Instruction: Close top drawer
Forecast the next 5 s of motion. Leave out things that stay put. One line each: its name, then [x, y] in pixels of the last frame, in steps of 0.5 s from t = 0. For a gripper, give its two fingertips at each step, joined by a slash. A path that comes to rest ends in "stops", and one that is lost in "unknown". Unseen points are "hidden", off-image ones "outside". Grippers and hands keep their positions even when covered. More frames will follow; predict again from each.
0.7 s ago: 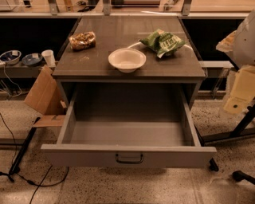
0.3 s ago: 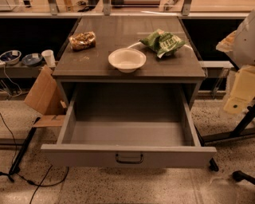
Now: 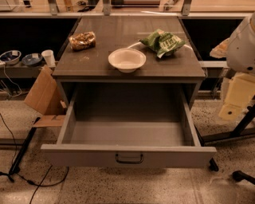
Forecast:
grey top drawer: [128, 126] [128, 126] [128, 126] [128, 126] [128, 126] [128, 126] [128, 126] [128, 125] [128, 122] [128, 120] [128, 115]
robot gripper: [223, 122]/[210, 54] [202, 138]/[194, 80] [186, 148]/[183, 113] [177, 156]/[176, 144] [175, 169]/[170, 159] [170, 177]/[164, 170] [162, 175]/[158, 167] [155, 171]/[154, 162] [151, 165]/[150, 155] [151, 163]/[151, 153] [149, 156]/[149, 145]

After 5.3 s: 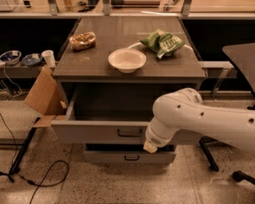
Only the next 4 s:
grey top drawer: [128, 112] [128, 109] [127, 107] [127, 104] [127, 100] [127, 98] stops
robot gripper: [148, 151]/[148, 139] [144, 150]/[145, 135] [140, 149]/[142, 130] [135, 149]/[139, 126] [129, 153]/[134, 120] [124, 147]/[128, 112] [123, 142]/[127, 108] [126, 140]/[130, 107] [135, 139]/[139, 106]

